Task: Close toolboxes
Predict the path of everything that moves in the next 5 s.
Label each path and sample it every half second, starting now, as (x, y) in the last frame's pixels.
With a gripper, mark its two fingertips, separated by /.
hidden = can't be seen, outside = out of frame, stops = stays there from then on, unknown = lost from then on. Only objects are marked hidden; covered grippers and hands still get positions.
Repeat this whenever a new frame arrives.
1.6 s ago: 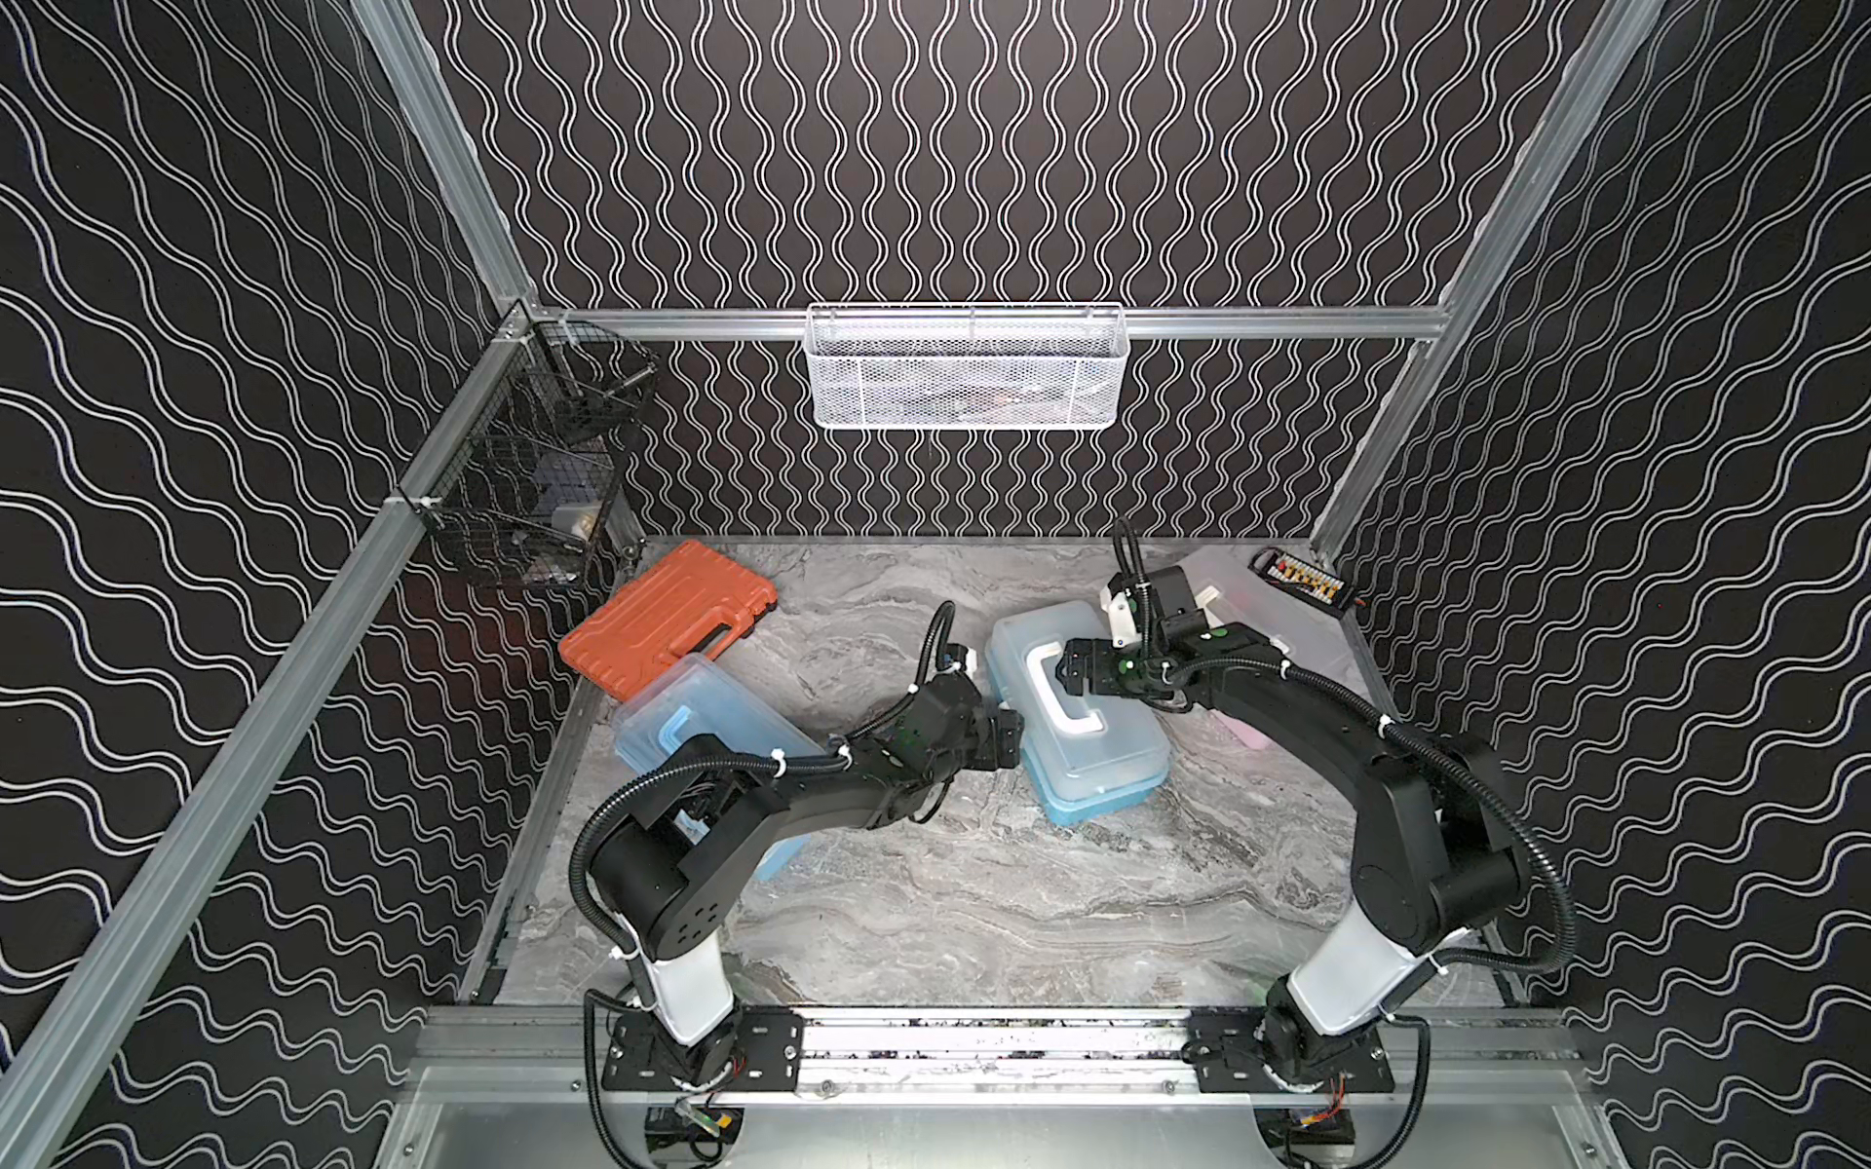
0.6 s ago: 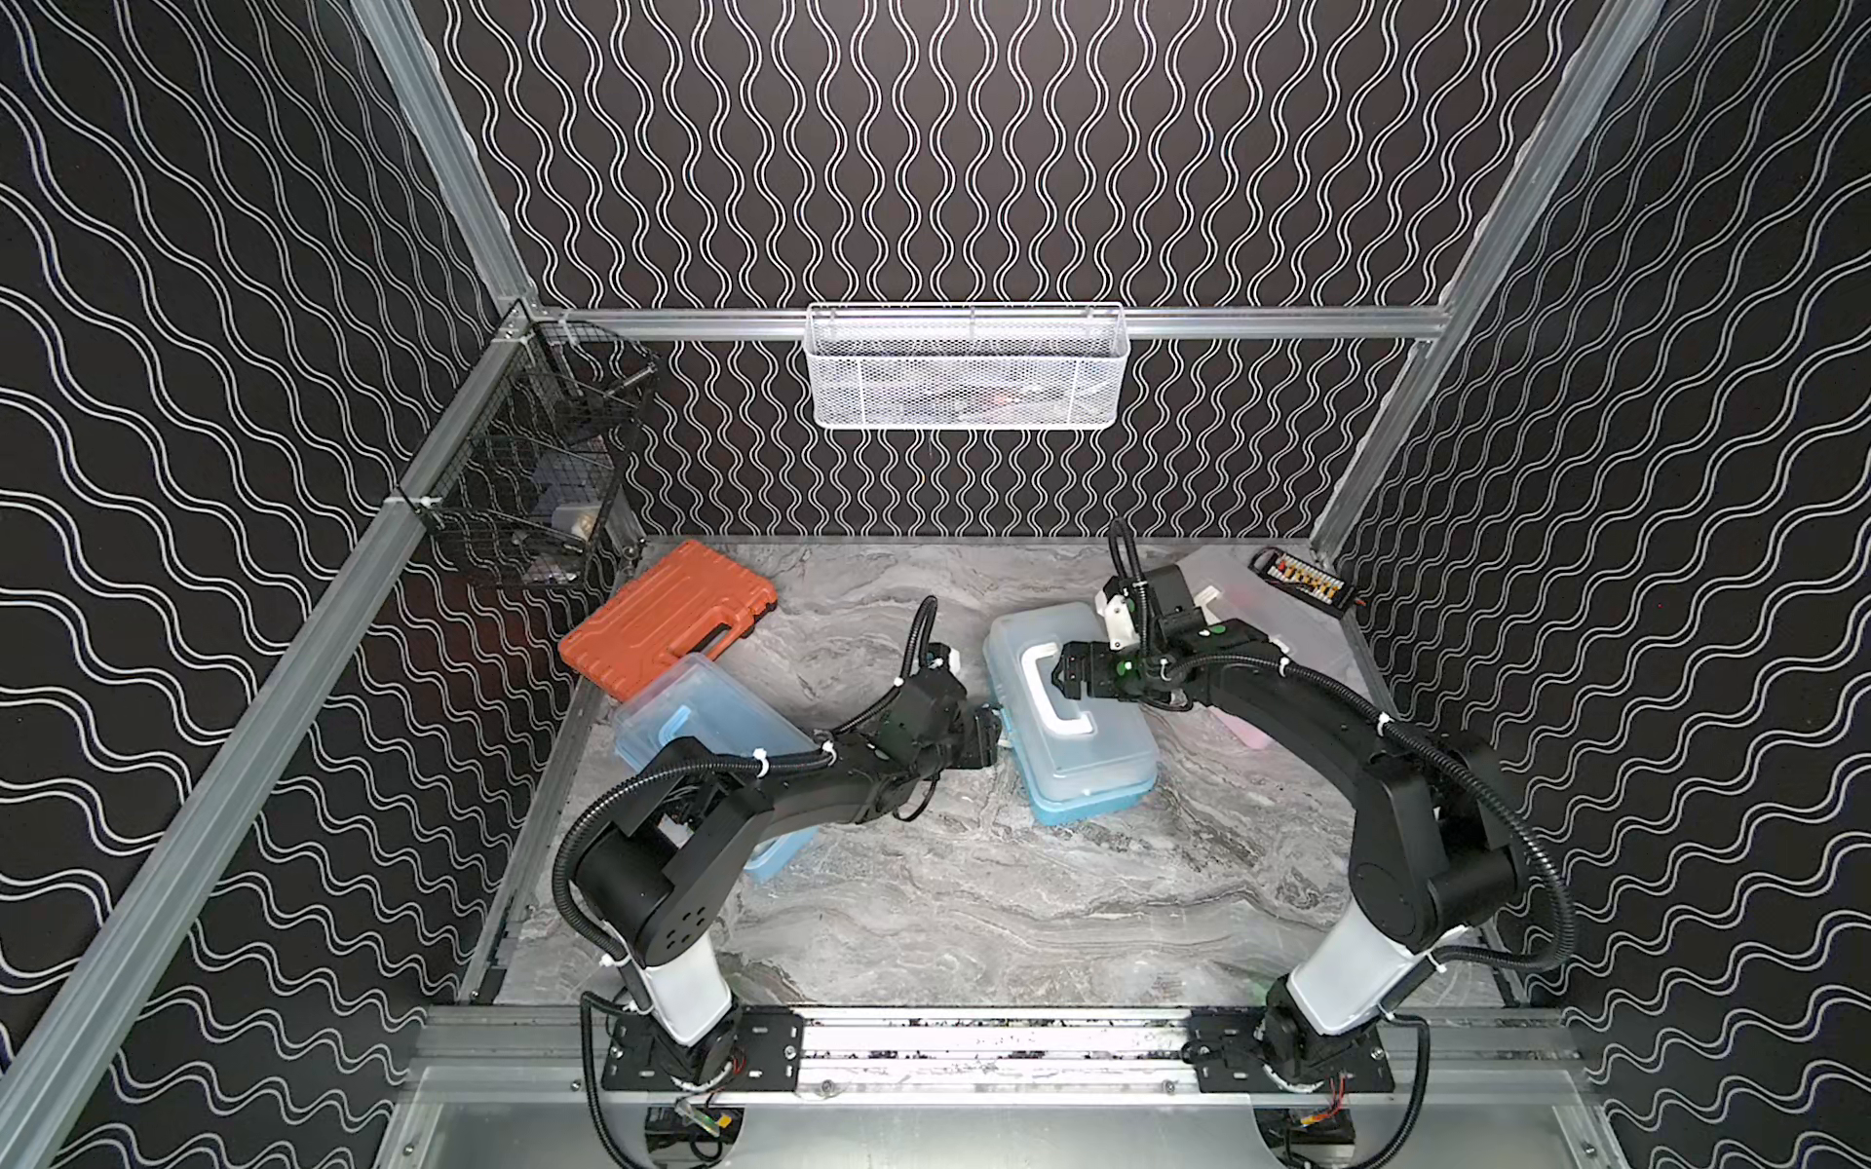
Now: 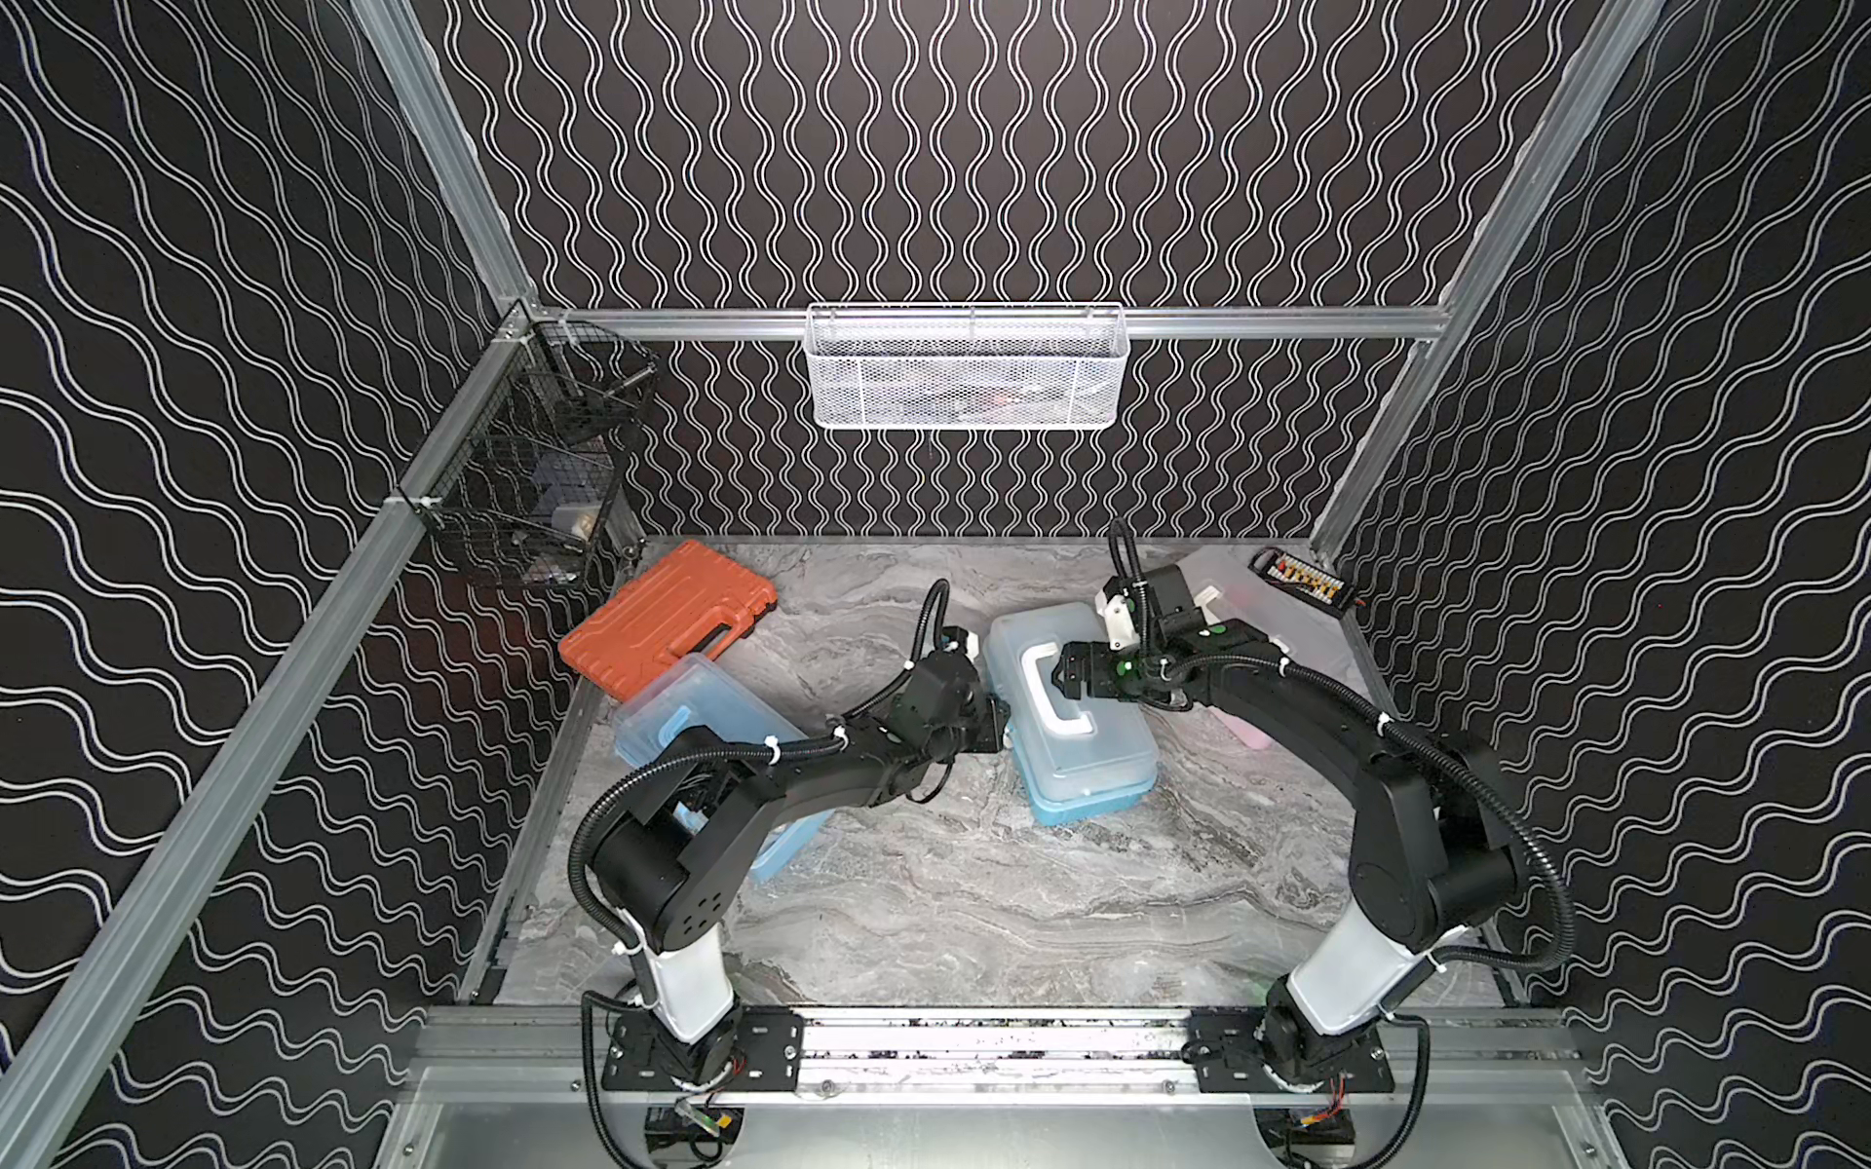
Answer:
robot's left gripper: (989, 709)/(1009, 708) (990, 713)/(1006, 713) (994, 709)/(1002, 708) (958, 724)/(1013, 724) (954, 719)/(1014, 716) (961, 730)/(997, 728) (974, 728)/(997, 727) (973, 729)/(982, 729) (960, 710)/(968, 710) (969, 708)/(1009, 714) (956, 696)/(1014, 704)

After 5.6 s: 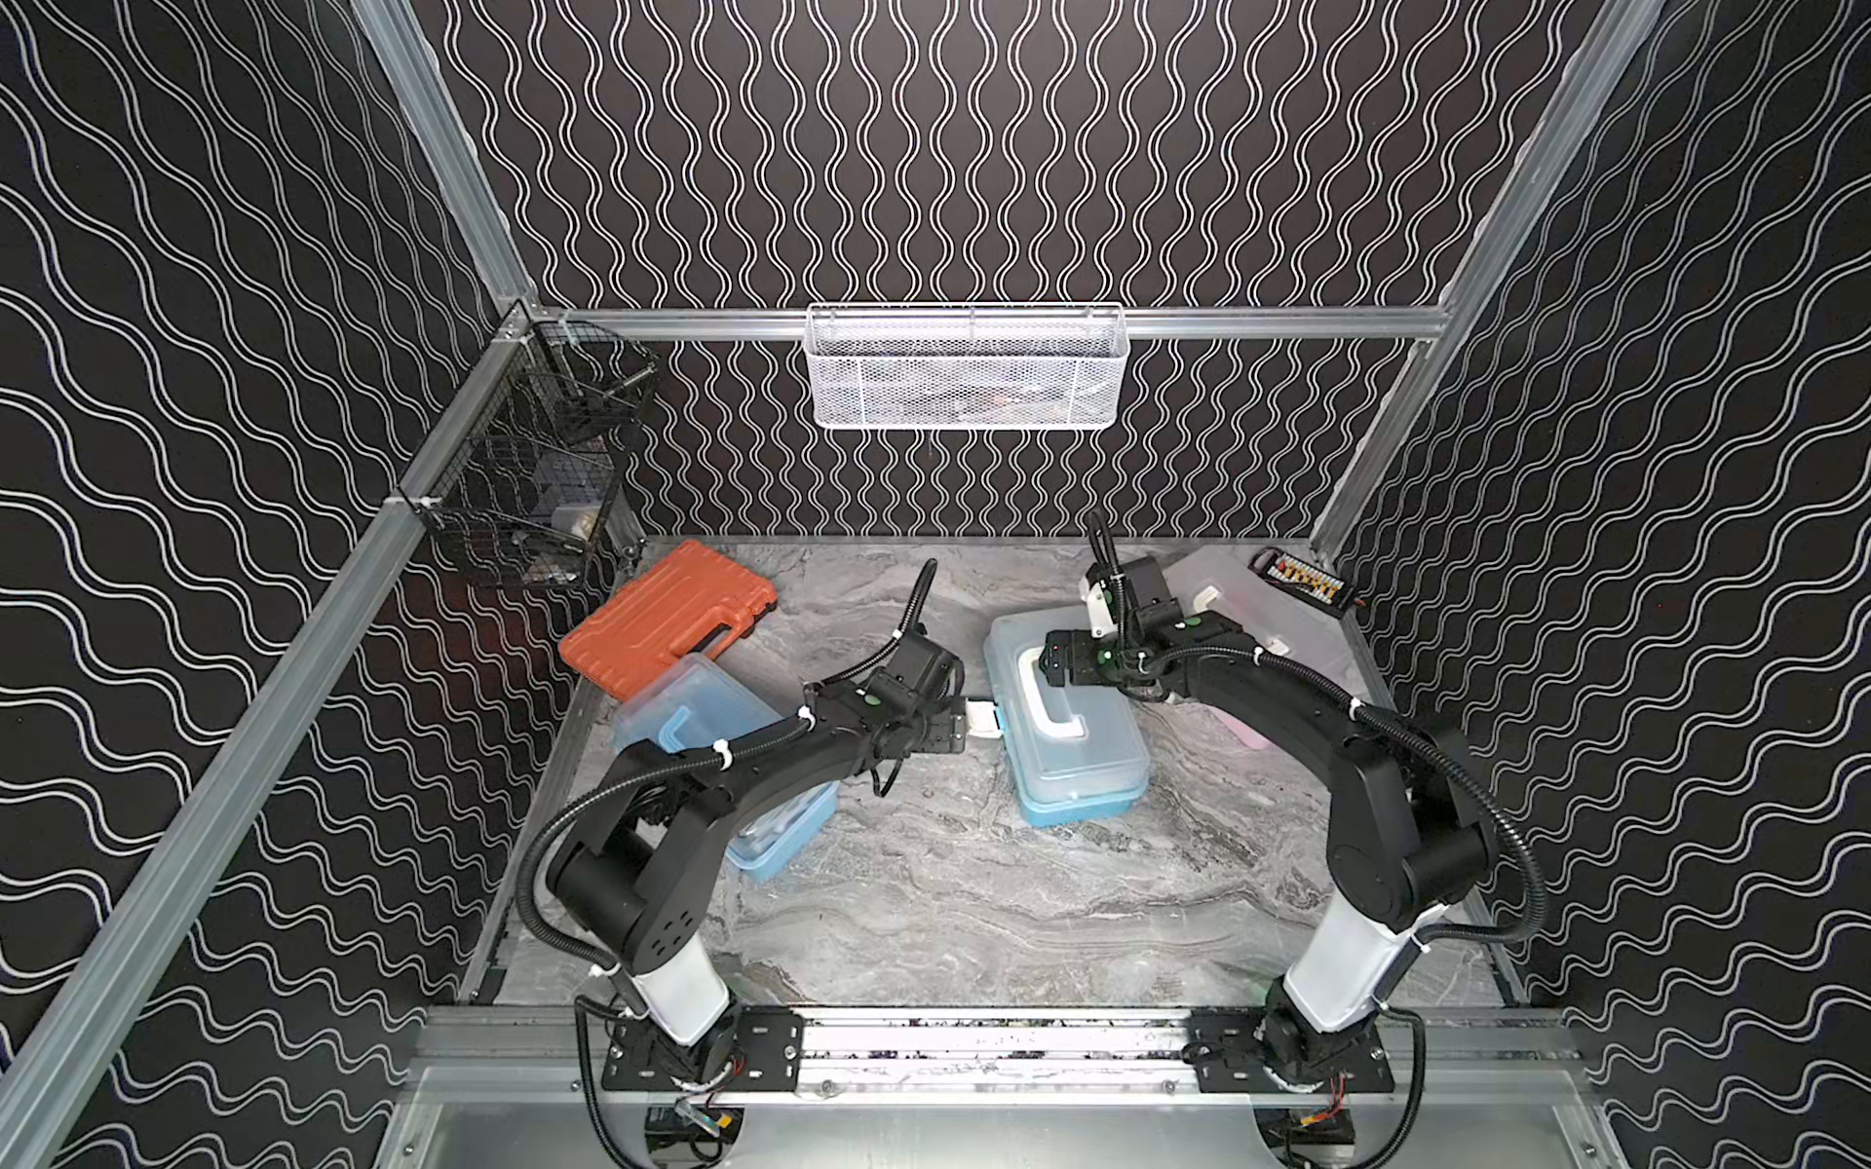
clear blue toolbox with blue handle: (728, 766) (728, 766) (728, 766) (727, 766) (726, 766) (723, 764) (719, 757) (695, 743) (631, 729) (611, 720) (609, 709)
robot's left gripper: (894, 718)/(954, 720) (922, 707)/(980, 707) (937, 705)/(995, 707) (938, 730)/(994, 732) (936, 736)/(994, 737) (916, 683)/(988, 695) (887, 743)/(953, 775) (830, 737)/(901, 766) (770, 736)/(841, 751) (756, 704)/(825, 715) (749, 700)/(815, 707)
robot's right gripper: (1041, 668)/(1103, 667) (1041, 669)/(1102, 668) (1040, 669)/(1102, 668) (1040, 672)/(1101, 671) (1029, 664)/(1089, 662) (1060, 633)/(1129, 631) (1173, 714)/(1251, 732) (1199, 725)/(1273, 750) (1231, 711)/(1300, 738) (1218, 698)/(1284, 720) (1217, 698)/(1284, 720)

